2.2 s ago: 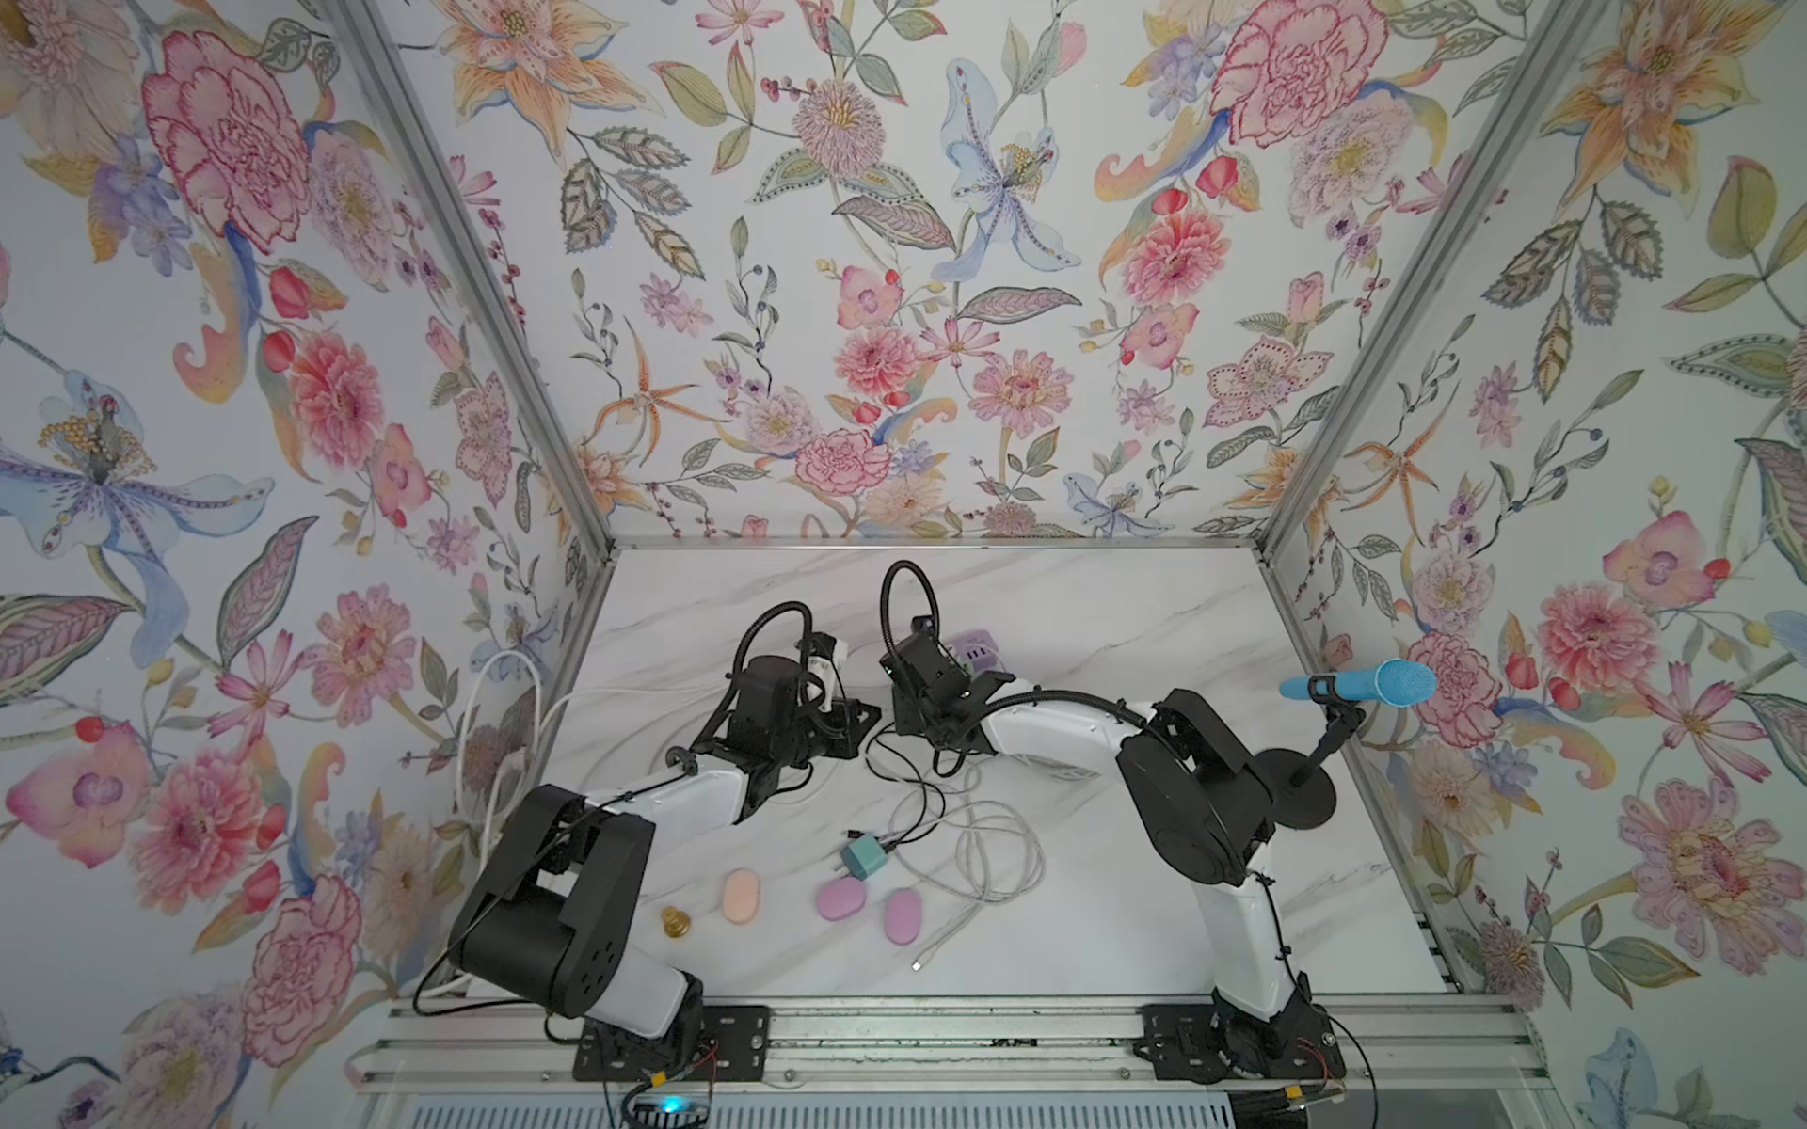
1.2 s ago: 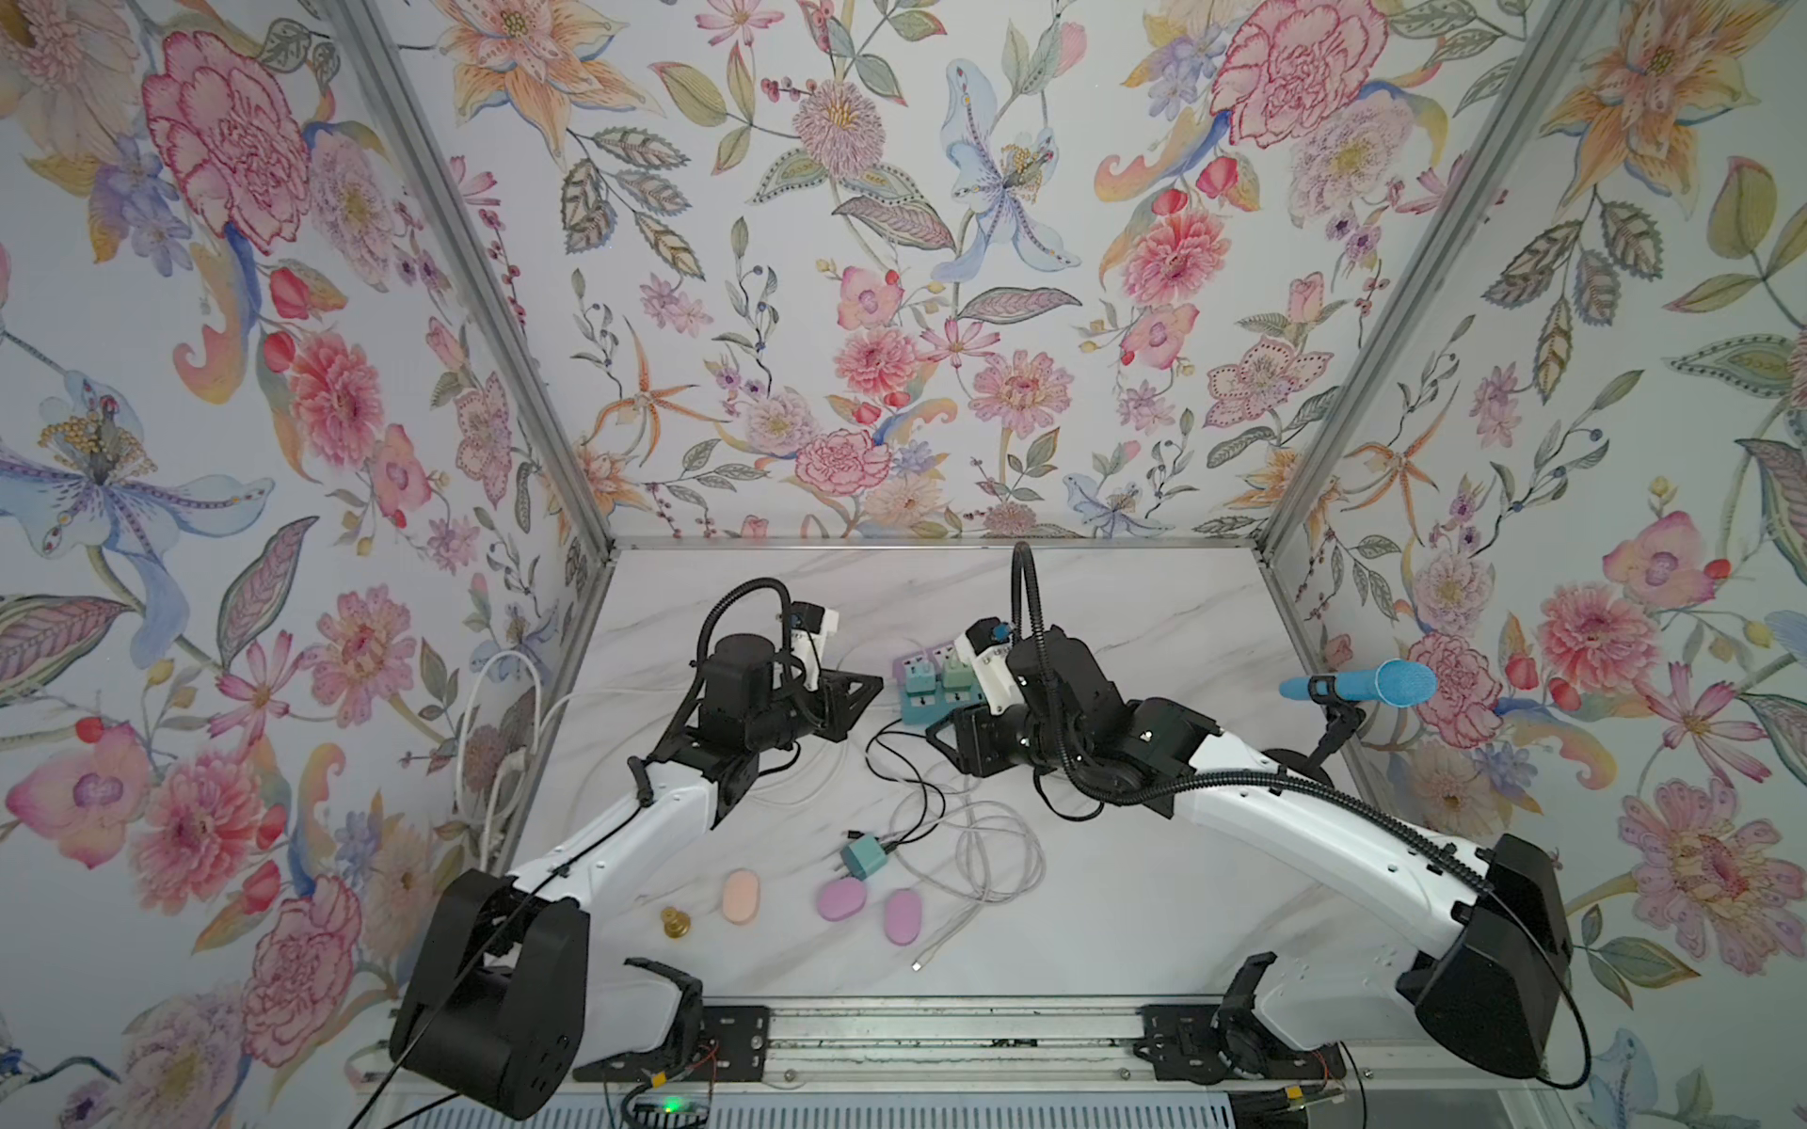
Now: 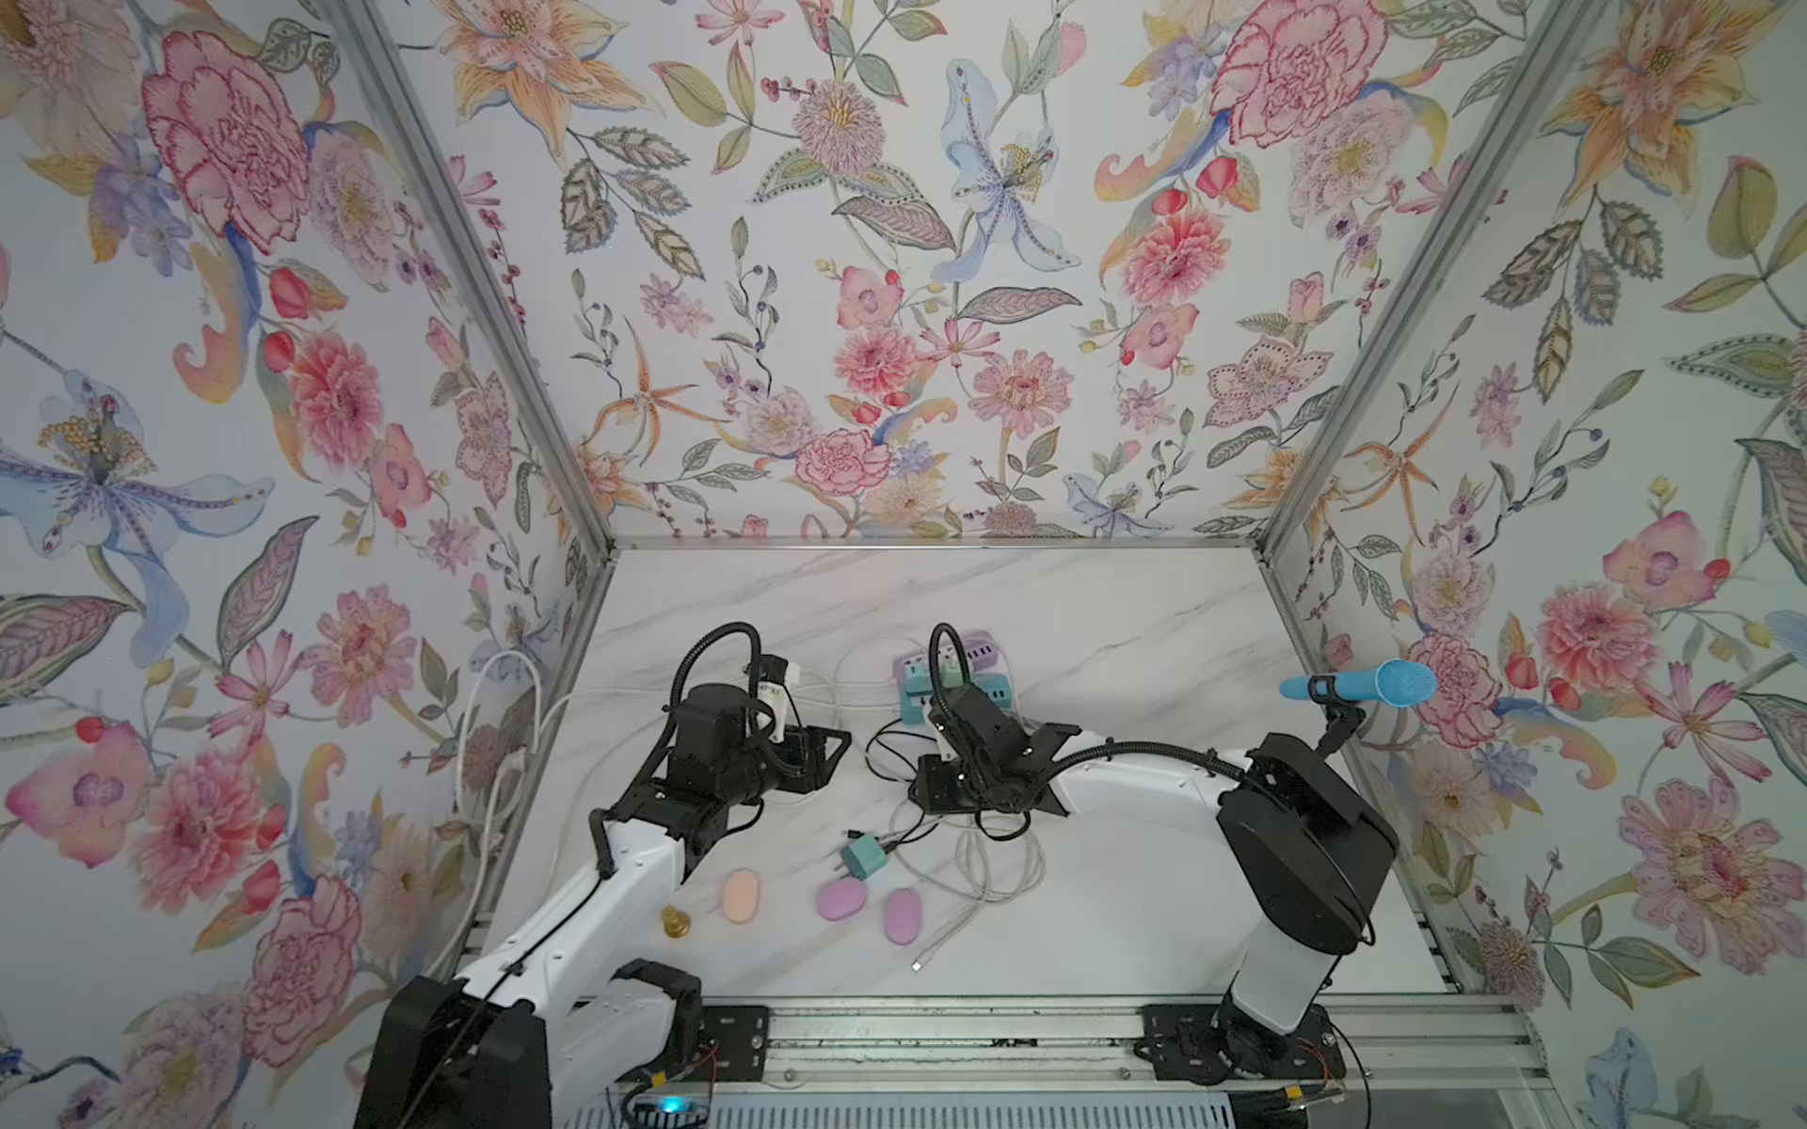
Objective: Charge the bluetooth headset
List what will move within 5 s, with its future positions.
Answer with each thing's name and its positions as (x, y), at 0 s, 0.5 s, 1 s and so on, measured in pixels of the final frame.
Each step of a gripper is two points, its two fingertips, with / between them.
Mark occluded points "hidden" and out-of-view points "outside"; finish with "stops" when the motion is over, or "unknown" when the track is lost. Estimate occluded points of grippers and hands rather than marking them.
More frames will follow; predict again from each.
teal charger plug: (864, 855) (850, 854) (856, 852) (858, 849) (874, 807) (897, 746) (895, 723) (887, 717) (894, 706) (887, 692) (901, 692)
black charging cable: (906, 787) (905, 783) (906, 784) (906, 780) (914, 767) (926, 743) (926, 725) (923, 720) stops
robot's left gripper: (815, 734)/(849, 738) (819, 733)/(846, 736) (820, 729)/(851, 734) (813, 743)/(849, 749) (820, 743)/(863, 759) (832, 718)/(893, 760) (810, 698)/(875, 740) (850, 681)/(917, 728) (871, 681)/(913, 709) (871, 677)/(904, 698) (847, 659)/(916, 700)
robot's right gripper: (909, 795)/(924, 794) (888, 753)/(889, 753) (881, 729)/(911, 726) (898, 776)/(911, 773) (892, 702)/(893, 702) (880, 643)/(880, 643) (883, 626)/(883, 626) (887, 611)/(887, 611) (906, 597)/(906, 598) stops

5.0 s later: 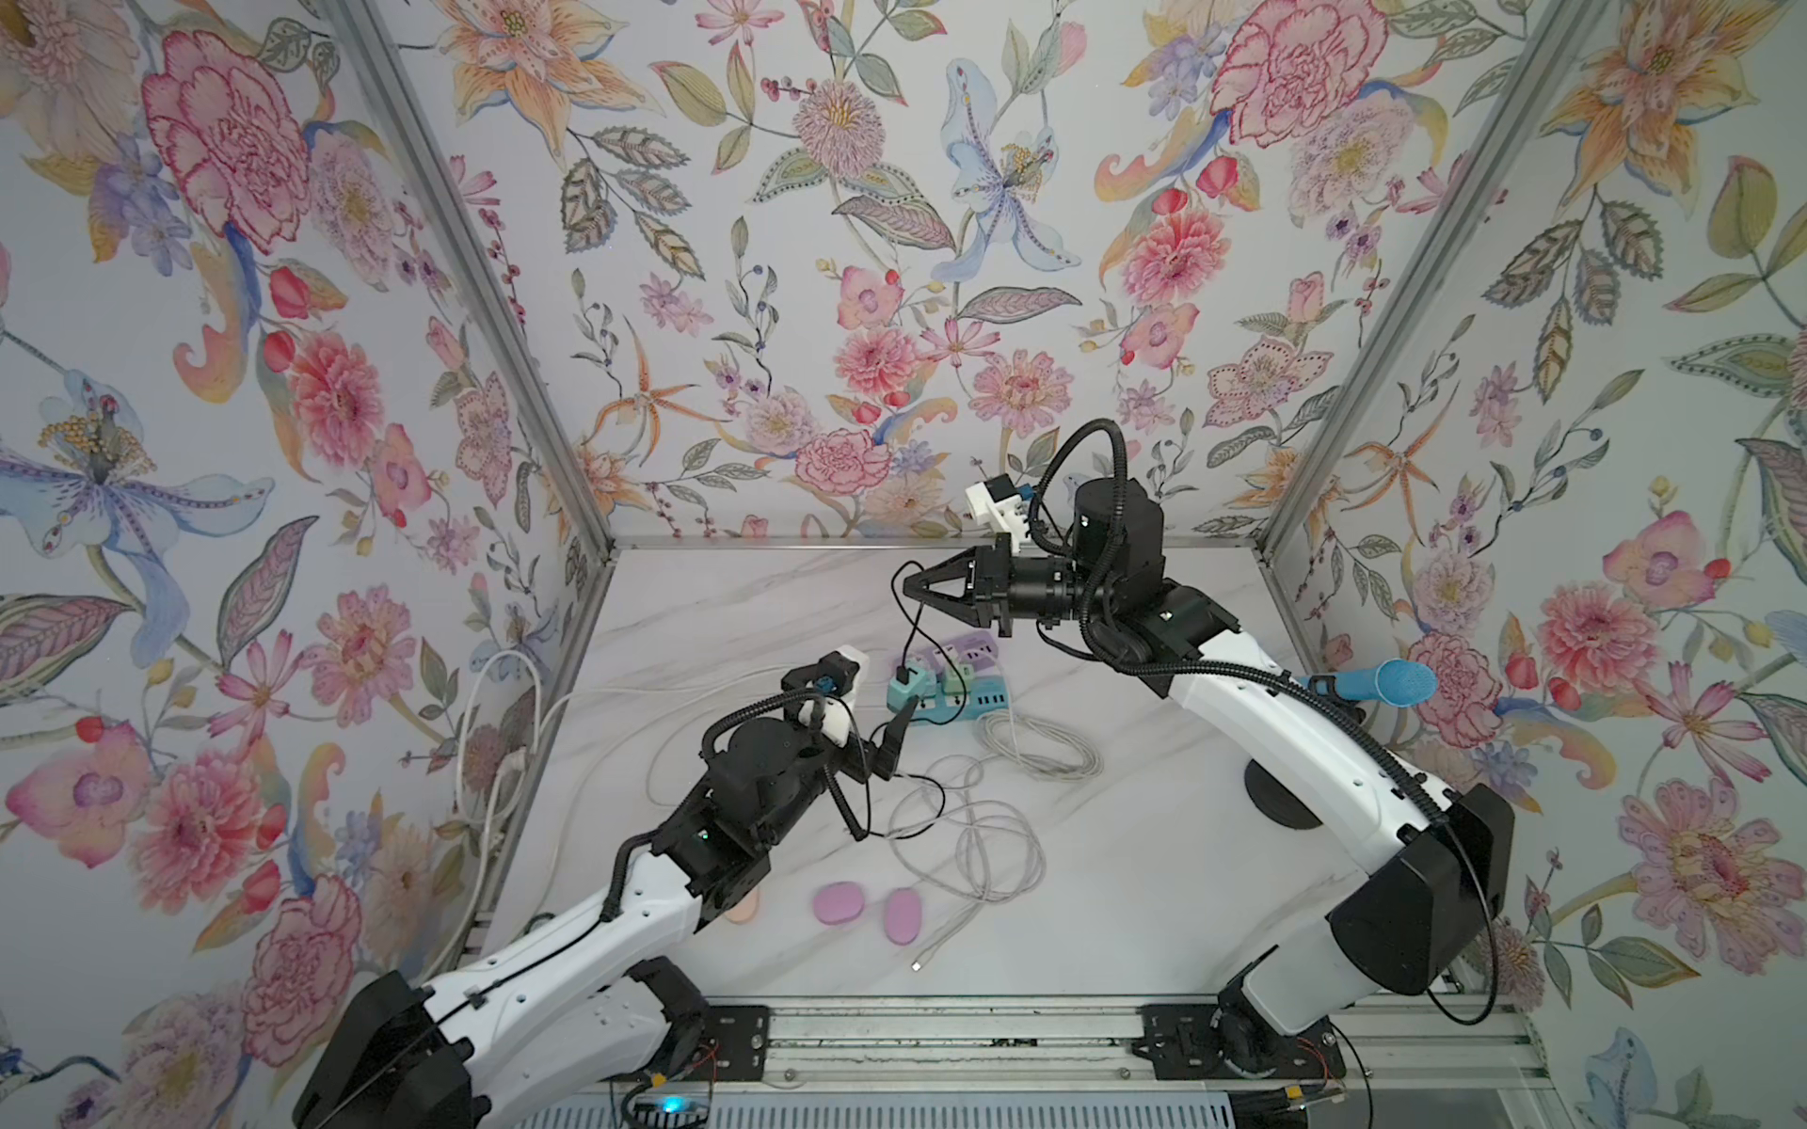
teal charger plug: (901, 692) (906, 681) (901, 686) (896, 686) (895, 686) (895, 686) hidden hidden hidden (1048, 703) (1033, 601)
black charging cable: (923, 708) (920, 703) (920, 706) (925, 710) (930, 729) (935, 751) (935, 751) (935, 754) (937, 756) (946, 756) (949, 748)
robot's left gripper: (847, 659)/(916, 700) (864, 655)/(931, 698) (886, 662)/(936, 697) (901, 671)/(919, 684) (899, 665)/(917, 678) (902, 670)/(920, 685) (902, 682)/(920, 698) (908, 680)/(924, 696) (888, 658)/(938, 707) (857, 635)/(915, 674) (861, 631)/(917, 666)
robot's right gripper: (904, 585)/(905, 586) (903, 570)/(903, 570) (901, 579)/(901, 579) (905, 578)/(905, 579) (907, 647)/(929, 652) (889, 675)/(927, 663) (885, 687)/(921, 668) (888, 696)/(916, 680) (897, 694)/(918, 685) (1037, 691)/(1061, 689) (1031, 591)/(1053, 597)

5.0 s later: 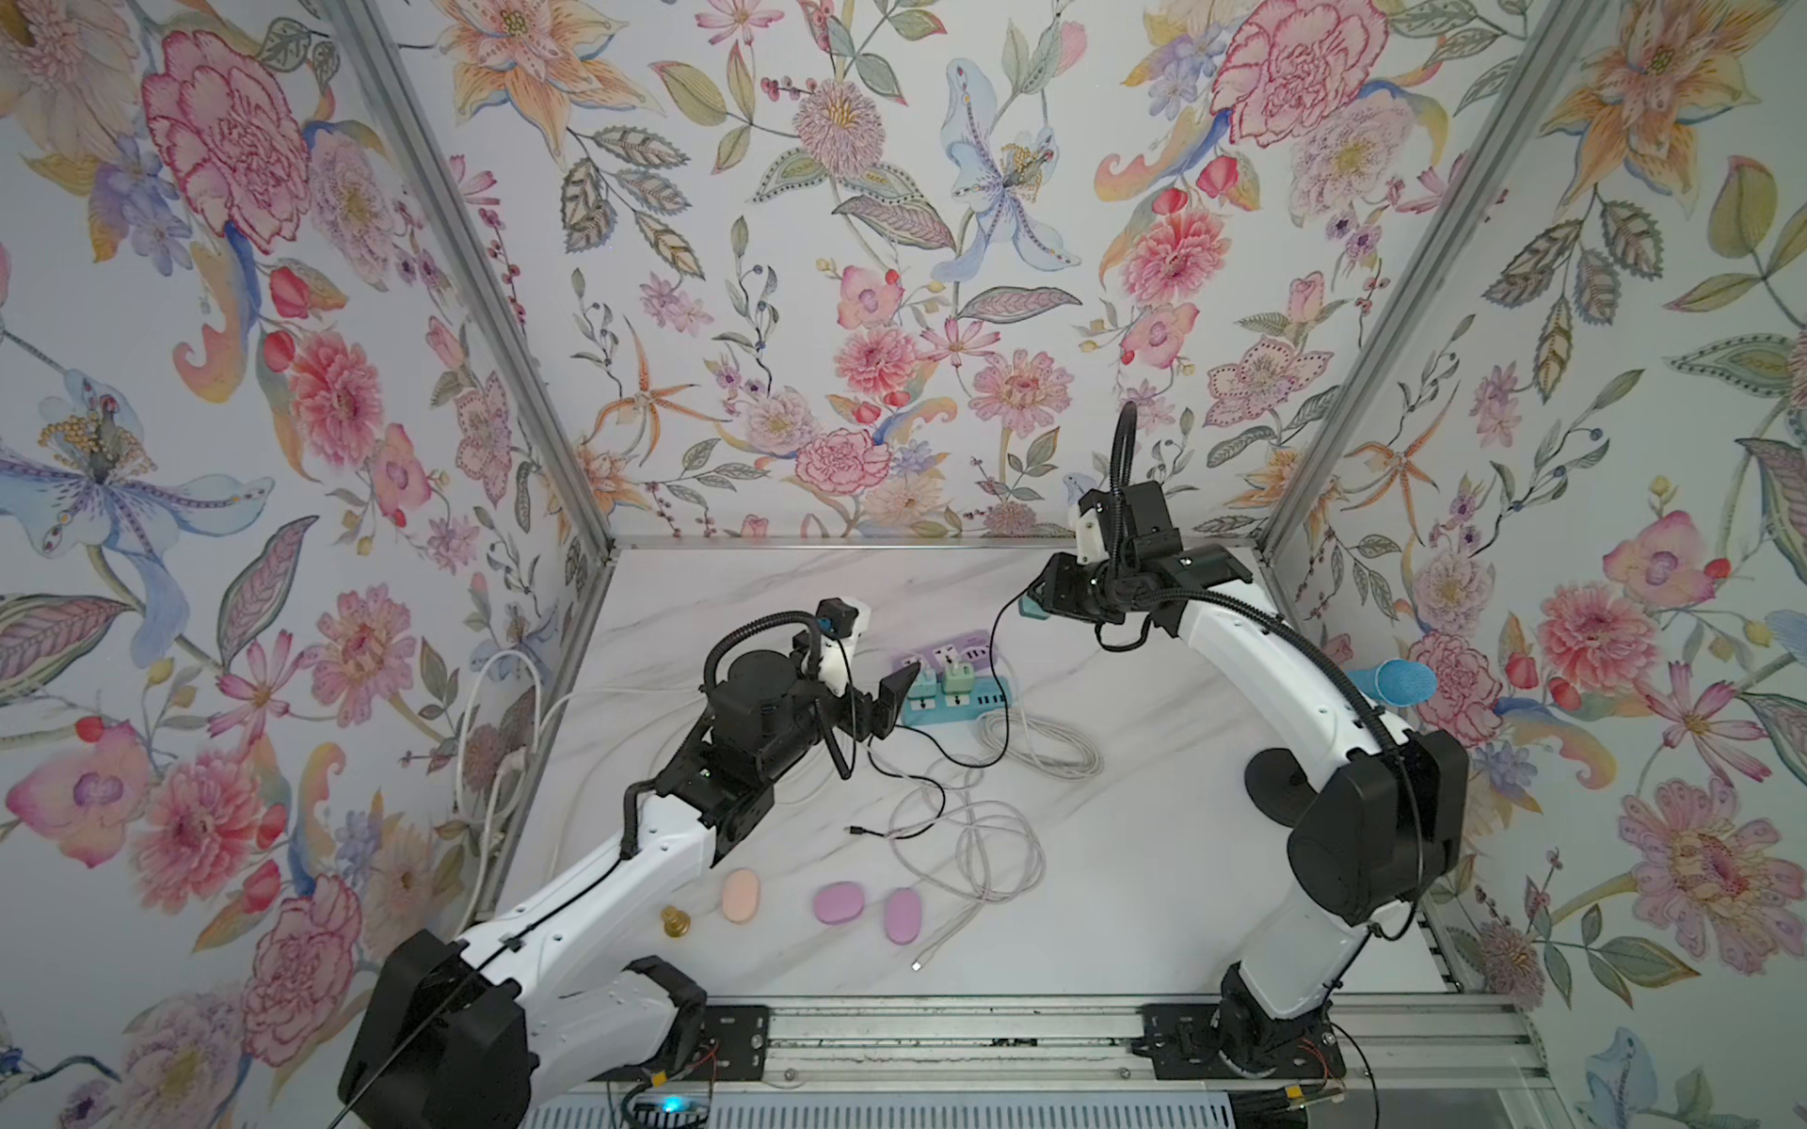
teal charger plug: (1033, 601) (975, 605) (936, 623) (936, 628) (932, 624) (932, 624) (940, 621) (940, 623) (937, 625) (932, 634) (928, 642)
robot's right gripper: (1031, 591)/(1053, 597) (952, 578)/(972, 577) (932, 622)/(952, 619) (931, 639)/(950, 633) (927, 629)/(946, 622) (929, 628)/(949, 621) (932, 628)/(951, 622) (926, 636)/(946, 631) (929, 636)/(949, 630) (927, 637)/(947, 631) (921, 648)/(941, 641)

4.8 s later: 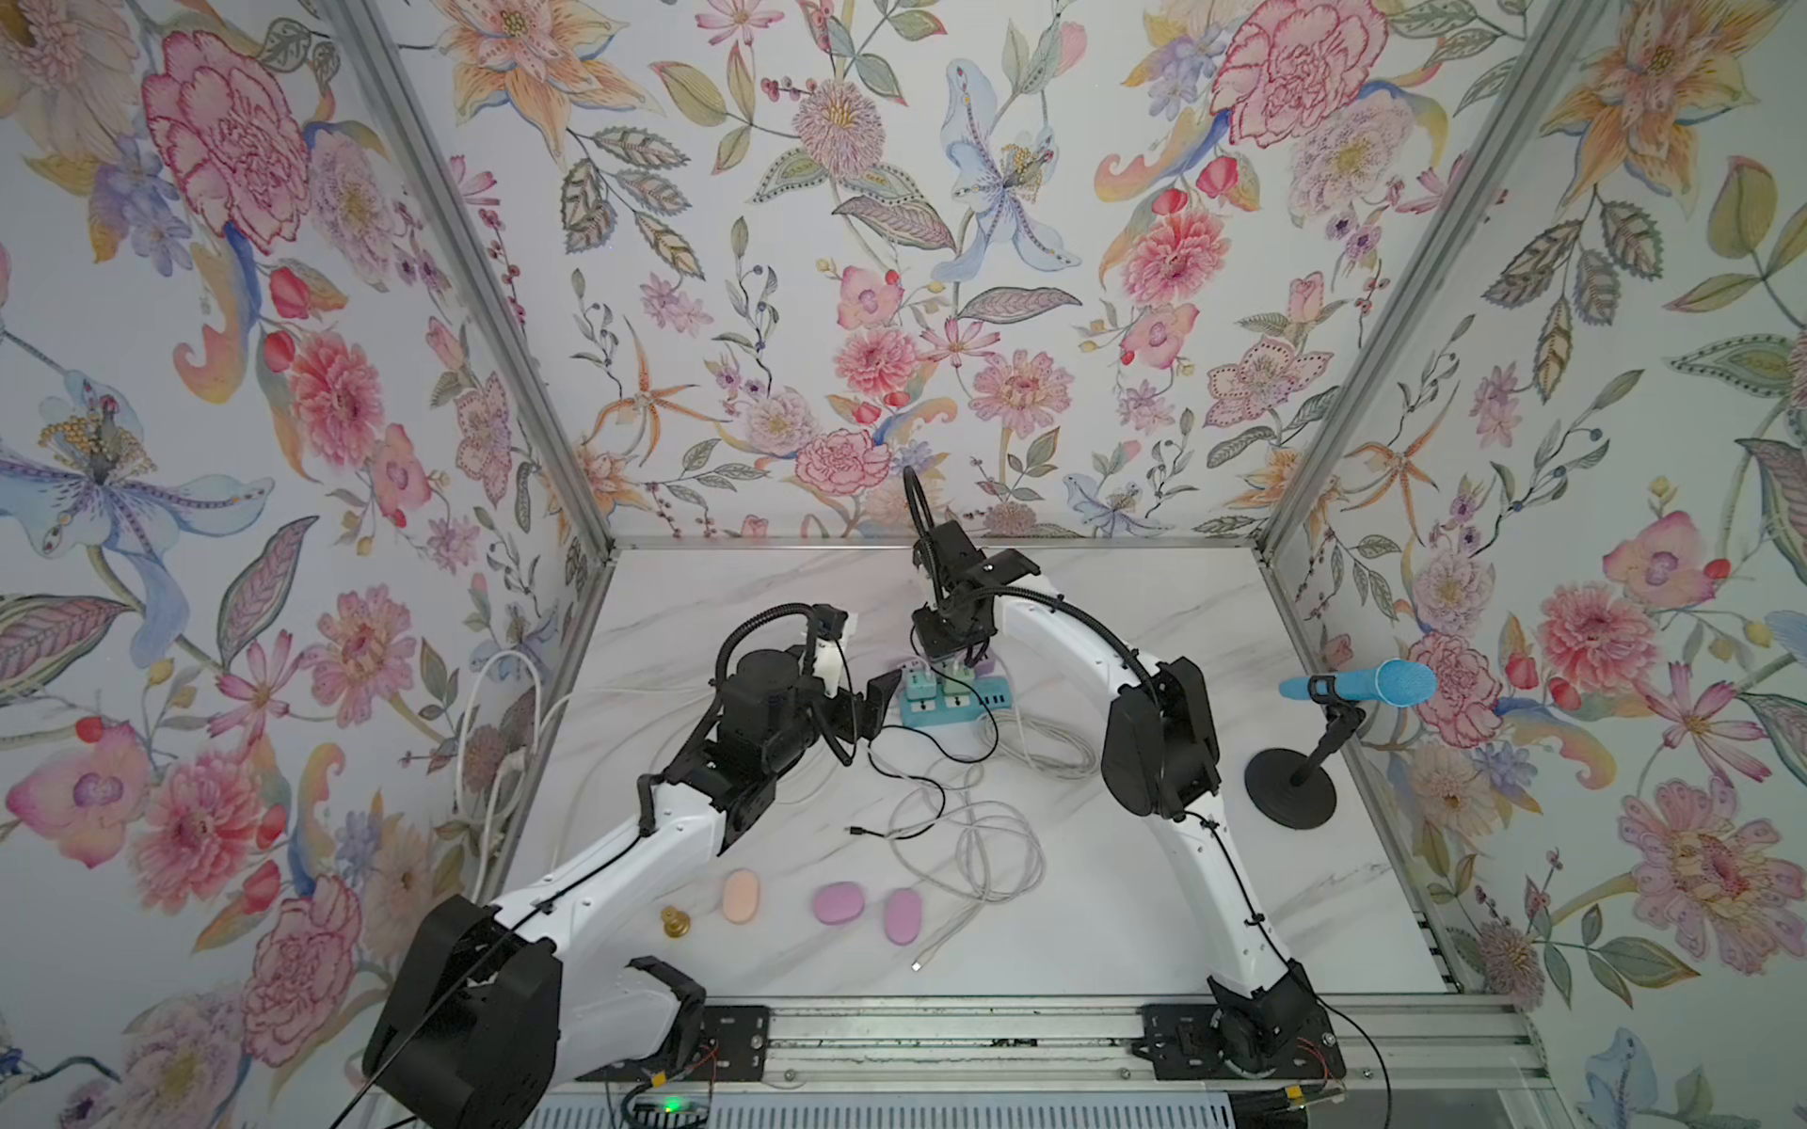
robot's left gripper: (844, 648)/(898, 673) (840, 647)/(894, 671) (836, 653)/(890, 678) (829, 648)/(885, 674) (824, 646)/(882, 673) (832, 639)/(888, 662) (835, 576)/(887, 589) (830, 586)/(880, 596) (819, 599)/(869, 608) (810, 602)/(861, 611) (800, 620)/(852, 631)
robot's right gripper: (925, 646)/(945, 639) (921, 647)/(941, 641) (921, 646)/(941, 641) (919, 661)/(947, 655) (916, 636)/(949, 633) (915, 590)/(949, 589) (964, 598)/(964, 598) (948, 612)/(948, 612) (937, 629)/(937, 629) stops

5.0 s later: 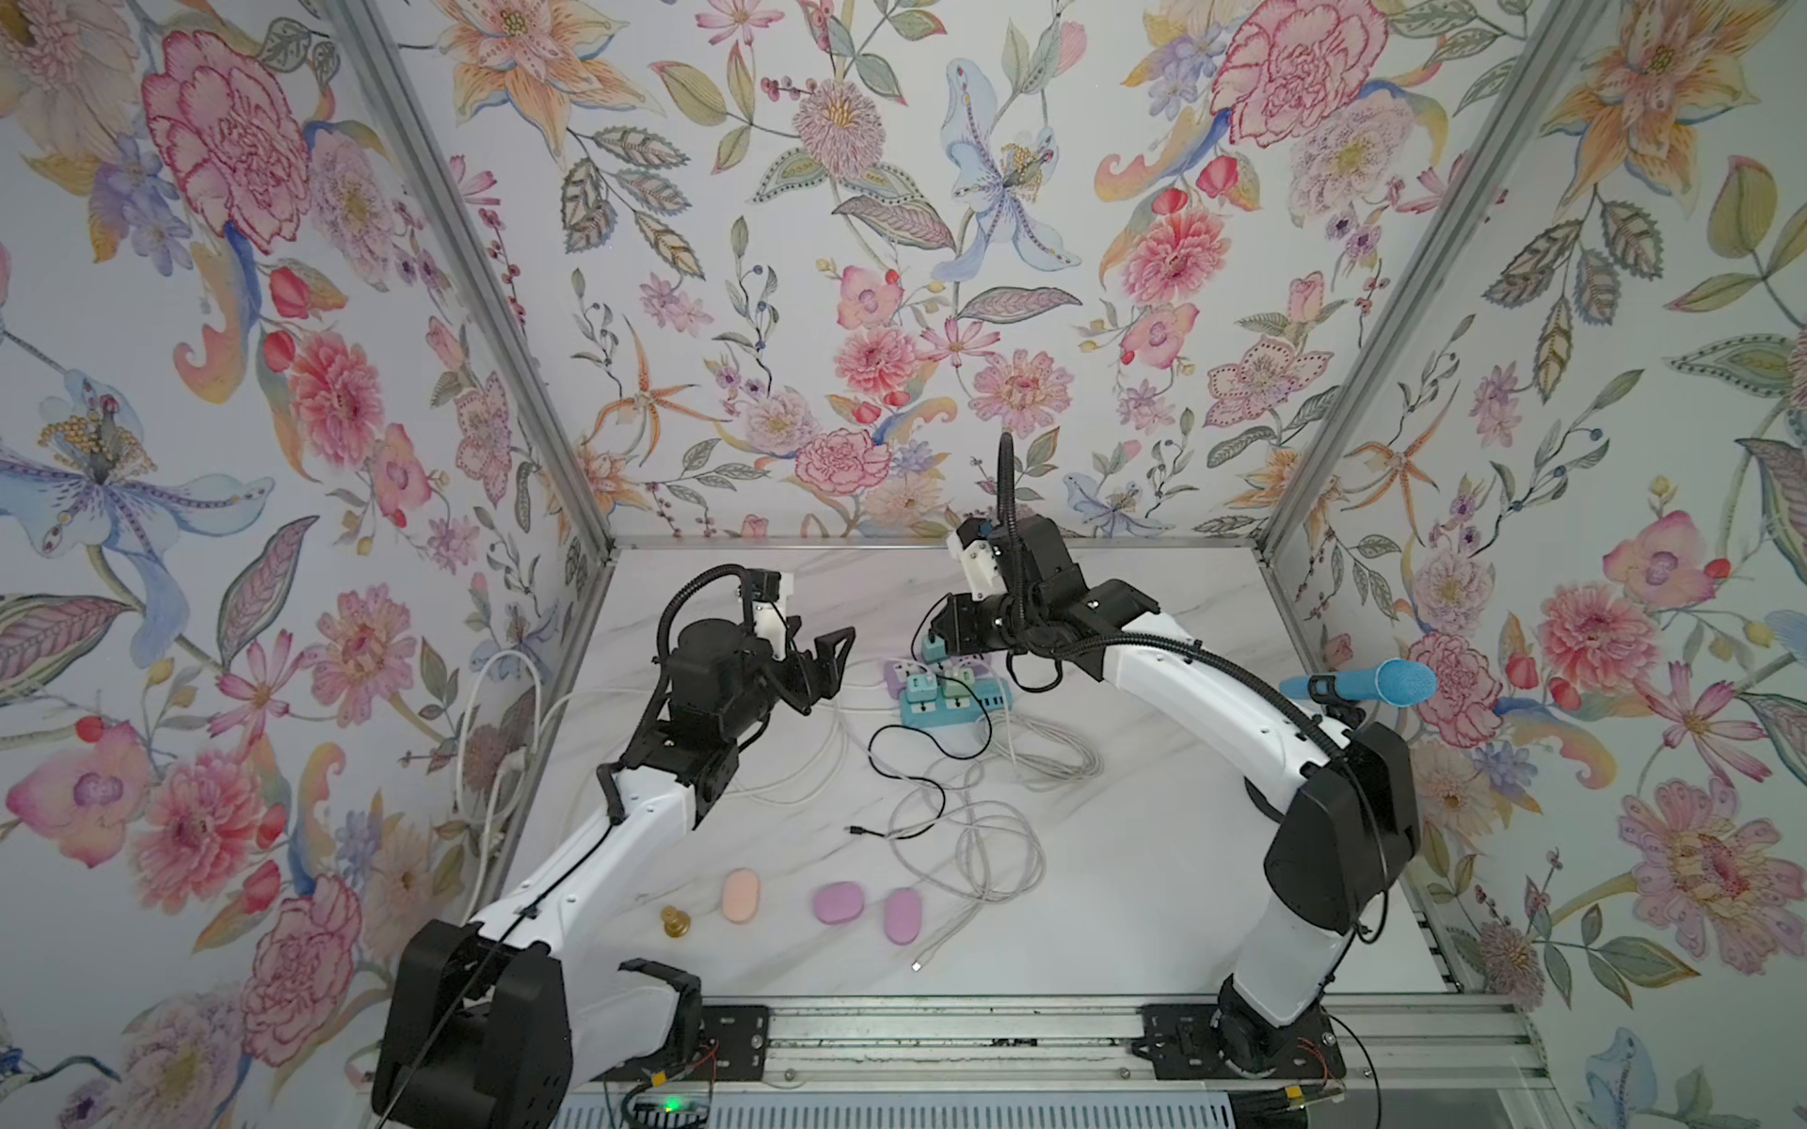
robot's left gripper: (800, 620)/(852, 631) (774, 646)/(833, 658) (764, 679)/(824, 688) (753, 701)/(813, 707) (748, 707)/(809, 709) (758, 703)/(816, 707) (815, 634)/(859, 640) (856, 647)/(881, 646) (891, 667)/(908, 665) (901, 648)/(908, 647) (907, 643)/(908, 643)
robot's right gripper: (931, 628)/(933, 627) (890, 806)/(904, 792) (909, 845)/(928, 816) (915, 829)/(930, 802) (900, 825)/(908, 809) (901, 782)/(901, 782) (919, 696)/(920, 695) (917, 688)/(917, 687) (902, 679)/(903, 679) (899, 677)/(900, 677) (901, 683)/(925, 662)

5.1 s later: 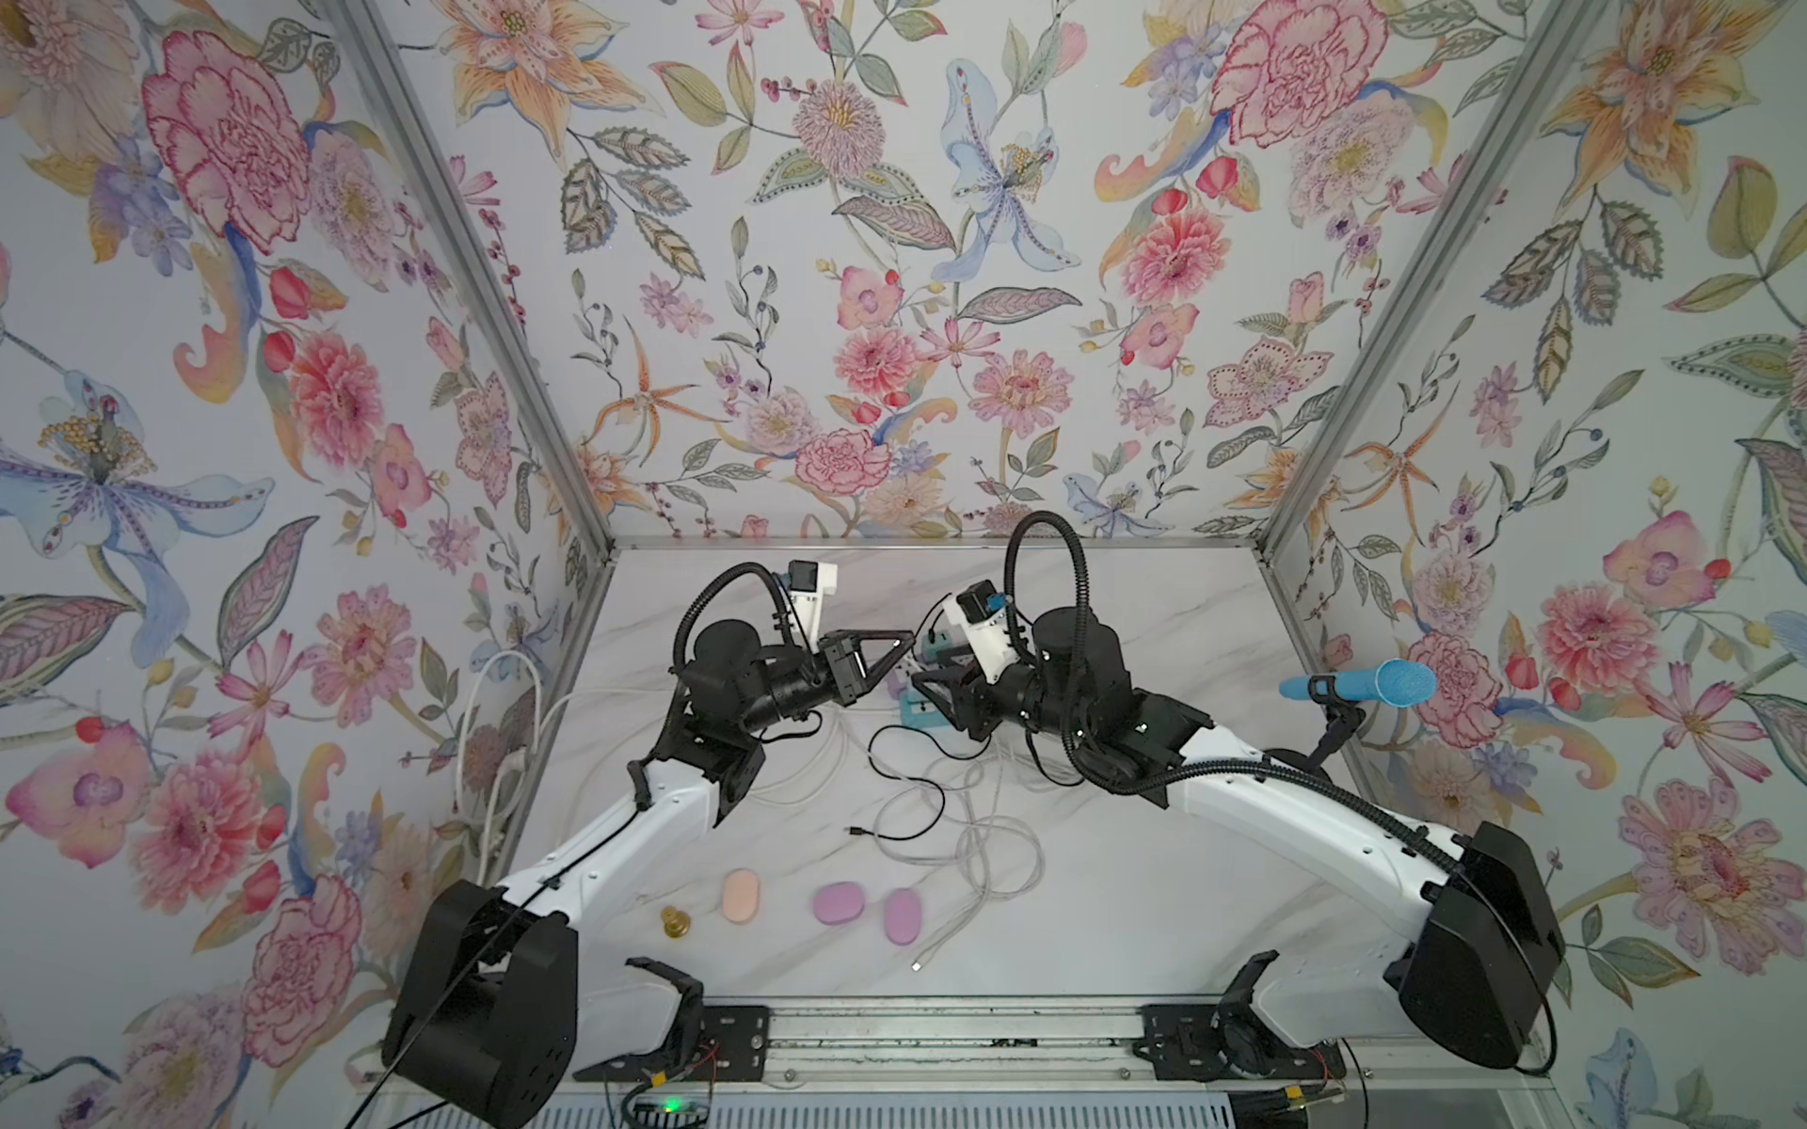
robot's left gripper: (911, 637)/(912, 637) (918, 623)/(918, 624) (917, 624)/(918, 625) (915, 622)/(915, 622) (909, 622)/(920, 633) (847, 702)/(885, 714) (842, 851)/(887, 869) (876, 930)/(877, 931) (858, 907)/(859, 907) (845, 844)/(889, 858) (799, 870)/(869, 884)
robot's right gripper: (912, 679)/(934, 660) (921, 665)/(929, 654) (912, 655)/(917, 649) (907, 645)/(908, 643) (908, 641)/(908, 641) (954, 664)/(955, 664) (956, 698)/(957, 698) (962, 715)/(962, 715) (960, 717)/(961, 717) stops

